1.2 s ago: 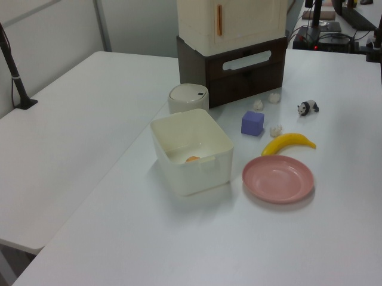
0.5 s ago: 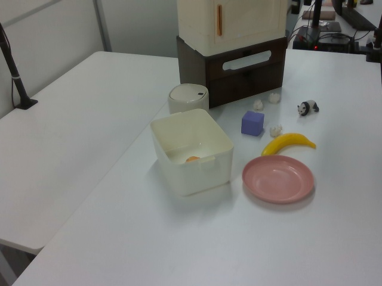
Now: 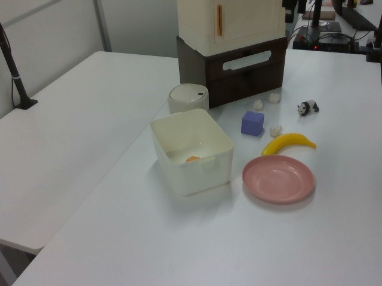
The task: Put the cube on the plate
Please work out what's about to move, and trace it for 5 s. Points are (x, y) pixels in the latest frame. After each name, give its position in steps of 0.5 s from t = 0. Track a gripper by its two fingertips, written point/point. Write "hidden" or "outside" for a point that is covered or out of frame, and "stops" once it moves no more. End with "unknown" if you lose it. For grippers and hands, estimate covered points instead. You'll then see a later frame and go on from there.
gripper: (301, 13)/(289, 22) (301, 13)/(289, 23) (302, 15)/(290, 24) (302, 19)/(290, 29) (299, 24)/(287, 34) (288, 50)/(277, 61) (278, 74)/(268, 85) (264, 96)/(253, 108) (261, 110)/(250, 123) (261, 113)/(251, 127) (261, 120)/(254, 129)

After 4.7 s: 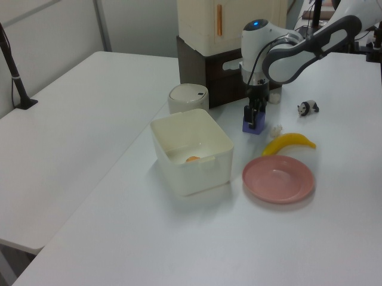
purple cube: (254, 122) (254, 123) (260, 128) (266, 147) (275, 158) (283, 181) stops
gripper: (263, 114)/(253, 127) (261, 121)/(253, 129) (268, 126)/(262, 136) (272, 144)/(267, 155) (281, 152)/(277, 167) (282, 146)/(276, 168) (278, 126)/(269, 146) (278, 80)/(265, 96) (294, 34)/(282, 45) (297, 22)/(286, 32) (295, 21)/(284, 31)

